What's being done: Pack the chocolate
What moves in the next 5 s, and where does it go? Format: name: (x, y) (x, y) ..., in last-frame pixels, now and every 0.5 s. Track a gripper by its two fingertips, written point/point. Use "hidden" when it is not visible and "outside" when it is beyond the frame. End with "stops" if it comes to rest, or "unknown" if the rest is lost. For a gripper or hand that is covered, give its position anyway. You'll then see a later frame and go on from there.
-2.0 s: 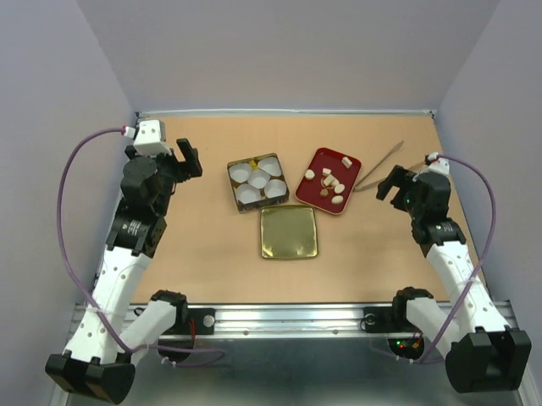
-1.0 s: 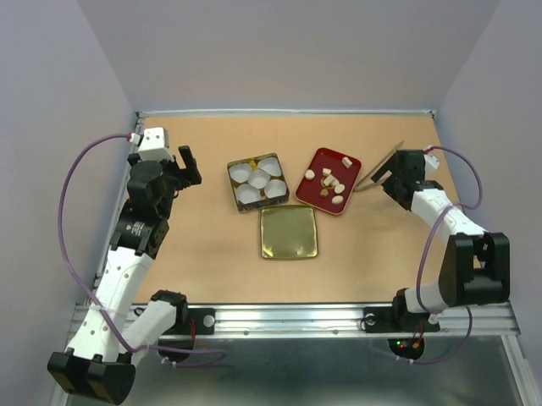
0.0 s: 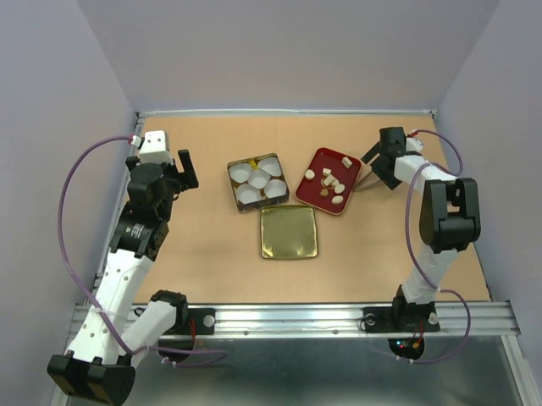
metal tongs: (387, 169) (387, 170) (388, 171) (389, 180) stops
robot's right gripper: (369, 164)/(387, 182) (370, 175)/(387, 192) (373, 178)/(385, 188) (377, 188)/(390, 196) (380, 182)/(396, 191) (373, 203)/(395, 214) (371, 192)/(393, 205) (369, 184)/(390, 199) (368, 187)/(389, 203) (372, 190)/(388, 201) (377, 195)/(388, 202)

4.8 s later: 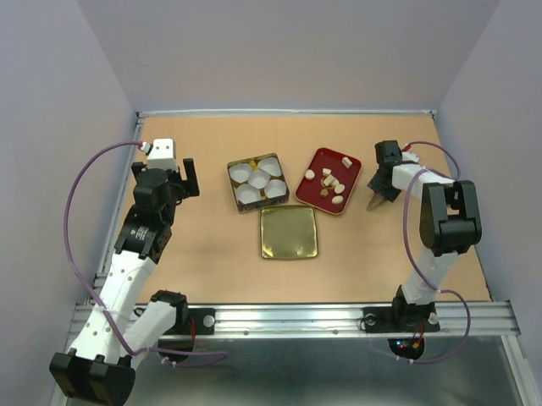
metal tongs: (390, 182) (392, 176) (384, 182) (374, 184) (365, 185) (359, 191) (357, 195) (353, 196) (351, 195) (349, 195) (349, 191)
robot's left gripper: (159, 174)/(190, 173) (161, 174)/(192, 173) (165, 174)/(196, 174) (167, 175)/(198, 174) (167, 177)/(197, 175) (167, 177)/(197, 175) (167, 177)/(197, 175) (168, 177)/(198, 175) stops
robot's right gripper: (376, 191)/(387, 198) (379, 187)/(390, 194) (380, 190)/(391, 196) (373, 191)/(384, 195) (362, 195)/(372, 197) (356, 201)/(364, 203) (354, 204)/(362, 207) (351, 204)/(359, 206) (349, 202)/(356, 204) (346, 204)/(352, 206) (347, 201)/(352, 203)

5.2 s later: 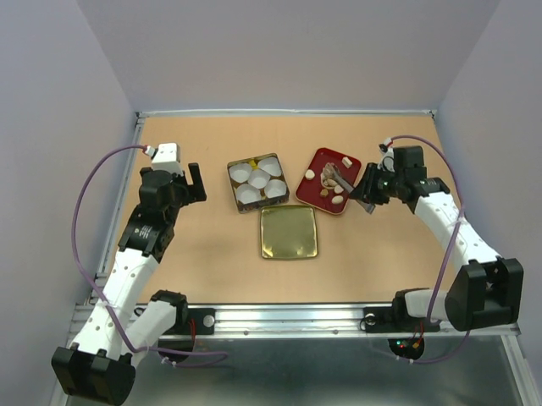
metal tongs: (349, 188) (309, 166) (277, 182) (272, 179) (268, 176) (261, 174) (272, 156) (322, 170) (321, 180) (321, 190) (321, 195)
oblong white chocolate: (328, 171) (285, 150) (253, 169) (250, 166) (248, 163) (241, 176) stops
robot's right gripper: (347, 196)/(352, 198) (306, 180)/(311, 180) (280, 190)/(285, 189) (274, 190)/(279, 190) (268, 182)/(273, 181) (262, 185)/(272, 185) (271, 169)/(280, 168) (320, 181)/(330, 181) (325, 198)/(337, 198) (320, 204)/(332, 204) (319, 207)/(331, 206)

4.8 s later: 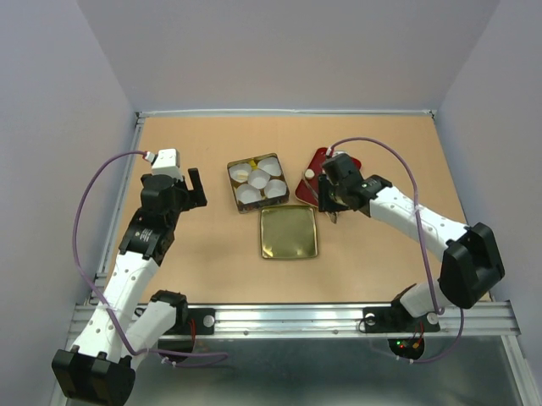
metal tongs: (321, 195) (320, 195) (321, 192) (321, 191) (323, 183) (313, 171) (295, 178) (287, 177) (285, 175) (297, 165) (318, 155)
round white chocolate: (309, 173) (309, 173) (310, 172) (311, 171) (311, 161) (299, 150) (278, 160) (271, 160) (272, 165) stops
robot's right gripper: (319, 206)/(331, 205) (319, 206)/(330, 204) (321, 202)/(332, 201) (321, 200)/(329, 200) (324, 192)/(332, 192) (313, 181)/(321, 181) (293, 192)/(300, 190) (289, 187)/(296, 186) (287, 184)/(296, 182) (288, 182)/(298, 181) (317, 164)/(328, 164)

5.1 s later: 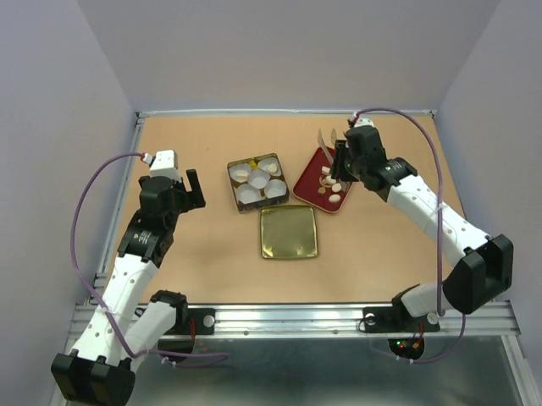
metal tongs: (335, 159) (340, 175) (338, 184) (337, 188) (335, 188) (334, 185) (331, 179) (318, 169) (292, 182) (284, 186) (289, 178)
square white chocolate: (326, 171) (326, 171) (326, 171) (326, 171) (327, 171) (325, 169) (318, 162) (303, 151) (274, 165) (262, 176) (260, 179)
robot's right gripper: (331, 169)/(342, 169) (336, 184)/(347, 185) (334, 193)/(344, 195) (333, 196)/(343, 198) (333, 197)/(342, 198) (333, 191)/(340, 192) (330, 187)/(337, 188) (317, 179)/(324, 179) (291, 193)/(297, 192) (284, 198)/(293, 196) (284, 195)/(293, 194)

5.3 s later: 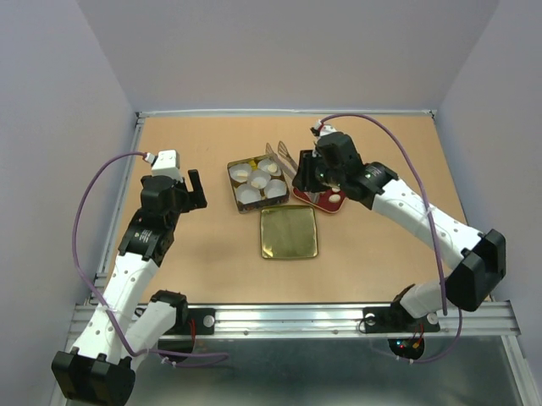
metal tongs: (293, 172) (328, 185) (339, 206) (338, 210) (335, 208) (333, 205) (333, 203) (334, 201) (334, 201) (334, 203) (334, 206)
robot's left gripper: (172, 191)/(201, 188) (173, 189)/(202, 186) (175, 188)/(204, 185) (179, 186)/(207, 183) (181, 183)/(209, 181) stops
robot's right gripper: (294, 182)/(304, 181) (328, 194)/(339, 193) (336, 215)/(347, 215) (333, 219)/(344, 220) (329, 218)/(341, 218) (328, 216)/(339, 215) (327, 209)/(339, 208) (329, 209)/(340, 208) (328, 210)/(339, 209) (330, 212)/(340, 212) (331, 215)/(339, 215)

